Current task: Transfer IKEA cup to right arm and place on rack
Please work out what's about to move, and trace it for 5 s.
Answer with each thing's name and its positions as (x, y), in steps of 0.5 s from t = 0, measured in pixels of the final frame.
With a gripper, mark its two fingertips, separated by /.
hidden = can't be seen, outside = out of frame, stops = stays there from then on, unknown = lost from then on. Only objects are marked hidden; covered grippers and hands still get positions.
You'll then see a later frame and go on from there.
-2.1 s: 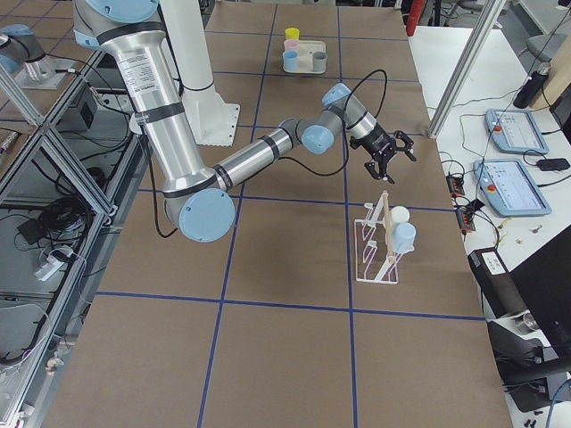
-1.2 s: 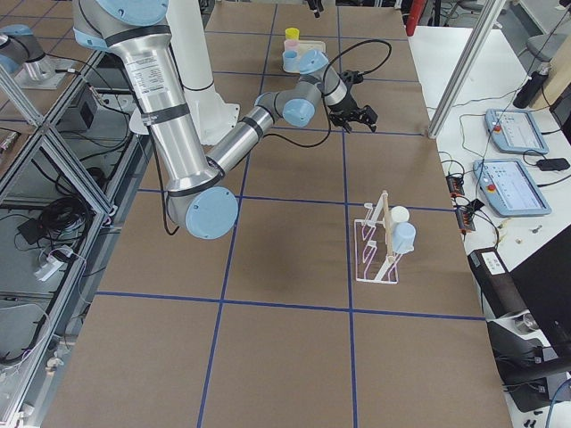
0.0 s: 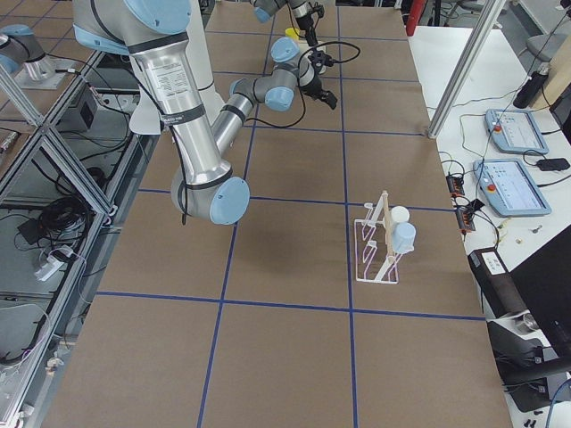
grey cup: (319, 62) (319, 62) (319, 62) (322, 52) (325, 41) (318, 35) (312, 30) (307, 35) (303, 41) (299, 47) (296, 53)
robot's left gripper: (316, 45)/(315, 52) (318, 48)/(317, 54) (319, 53)/(319, 54) (321, 49)/(321, 49) (327, 33)/(327, 33) (320, 27)/(320, 27) (314, 23)/(314, 23) (315, 25)/(315, 25) (306, 38)/(306, 37) (300, 46)/(300, 45) (300, 51)/(300, 51)
robot's right gripper: (317, 100)/(334, 108) (316, 100)/(333, 108) (316, 100)/(333, 108) (316, 100)/(333, 108) (313, 95)/(330, 102) (305, 89)/(323, 97) (296, 87)/(313, 94) (287, 82)/(306, 89) (284, 74)/(303, 80) (283, 72)/(303, 77) (282, 69)/(302, 75)

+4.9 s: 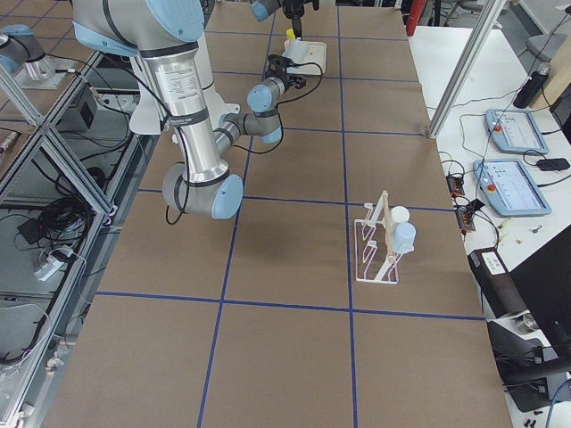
grey cup: (296, 52) (295, 55) (294, 58) (294, 61) (296, 63) (298, 65) (318, 79) (344, 100) (371, 120) (392, 158) (411, 206)
robot's left gripper: (300, 49)/(300, 49) (299, 55)/(299, 54) (297, 59)/(297, 59) (296, 60)/(296, 60) (296, 60)/(296, 60) (301, 56)/(299, 51) (309, 40)/(306, 40) (317, 16)/(311, 20) outside/(319, 1) stops
robot's right gripper: (282, 70)/(302, 76) (281, 69)/(302, 74) (281, 68)/(302, 74) (282, 69)/(300, 74) (283, 69)/(298, 73) (286, 72)/(300, 76) (310, 86)/(324, 89) (333, 104)/(347, 103) (362, 131)/(379, 122) (393, 165)/(410, 150) (411, 216)/(424, 200)

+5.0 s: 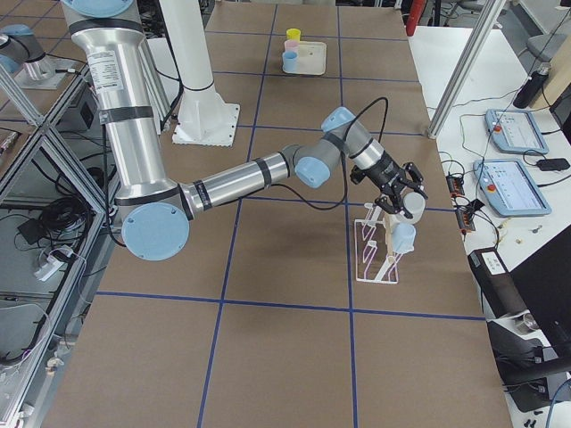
grey cup: (411, 206) (415, 219) (418, 233) (420, 244) (417, 247) (414, 250) (411, 249) (408, 251) (407, 253) (405, 256) (404, 258)
robot's right gripper: (411, 217)/(424, 200) (422, 254)/(433, 236) (426, 256)/(437, 238) (422, 256)/(433, 239) (420, 258)/(431, 241) (417, 260)/(427, 243) (413, 260)/(423, 243) (408, 260)/(421, 238) (410, 251)/(424, 228) (410, 223)/(425, 197) (377, 201)/(403, 188)

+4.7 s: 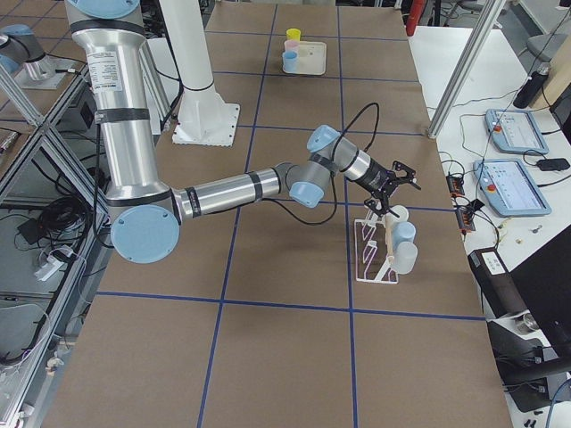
yellow cup: (293, 37) (293, 37) (293, 37) (293, 37) (293, 37) (293, 37) (293, 37) (293, 36) (301, 22) (308, 8) (310, 4)
robot's left gripper: outside outside outside/(313, 2) (314, 1)/(308, 10) (307, 13)/(300, 21) (301, 22)/(294, 29) (298, 29)/(292, 34) (295, 33)/(295, 33) (303, 22)/(303, 22) (310, 1)/(310, 1) outside
robot's right gripper: (399, 215)/(418, 191) (364, 185)/(388, 183) (342, 163)/(363, 173) (330, 147)/(349, 161) (322, 140)/(340, 156) (320, 140)/(339, 155) (320, 140)/(339, 155) (320, 139)/(338, 154) (322, 127)/(341, 142) (316, 98)/(337, 110) (302, 77)/(322, 86)

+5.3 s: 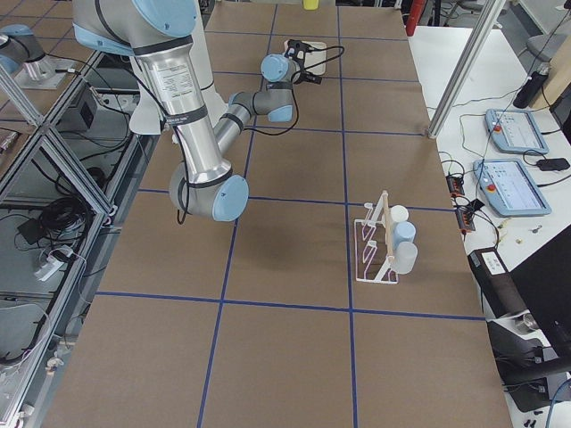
yellow cup: (310, 1) (302, 11) (294, 21) (296, 30) (296, 38) (295, 44) (296, 47) (297, 51) (297, 53) (297, 53) (305, 60)
robot's left gripper: outside (304, 8)/(303, 8) (297, 19)/(297, 18) (300, 28)/(300, 28) (298, 38)/(298, 38) (298, 42)/(297, 42) (301, 47)/(301, 47) (300, 50)/(300, 50) (300, 51)/(300, 51) (301, 51)/(300, 50) (308, 46)/(305, 41)
robot's right gripper: (297, 73)/(317, 79) (290, 65)/(309, 69) (287, 63)/(307, 68) (286, 62)/(306, 67) (285, 60)/(305, 65) (284, 60)/(305, 64) (284, 59)/(304, 63) (284, 58)/(304, 62) (286, 57)/(304, 61) (288, 58)/(303, 61) (291, 59)/(306, 63)

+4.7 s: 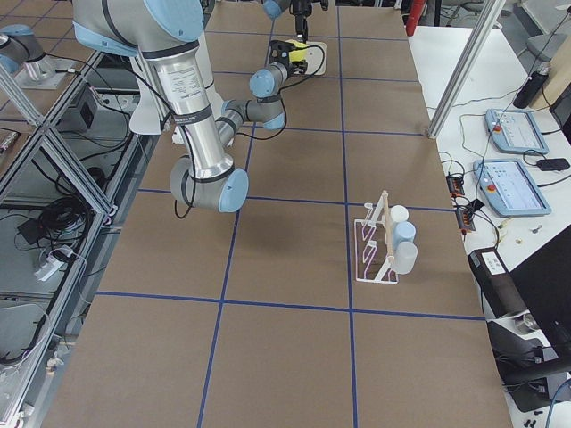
yellow cup: (297, 53) (312, 65) (331, 82) (354, 121) (374, 161) (373, 179) (373, 198) (372, 215) (371, 217) (369, 220) (366, 224)
robot's left gripper: (303, 51)/(300, 48) (314, 41)/(311, 38) (325, 20)/(319, 23) outside/(316, 5) stops
robot's right gripper: (289, 58)/(304, 61) (299, 65)/(313, 68) (323, 89)/(337, 89) (350, 127)/(366, 121) (373, 173)/(387, 158) (374, 205)/(386, 187) (376, 224)/(388, 207) (373, 224)/(384, 207) (371, 227)/(382, 210) stops

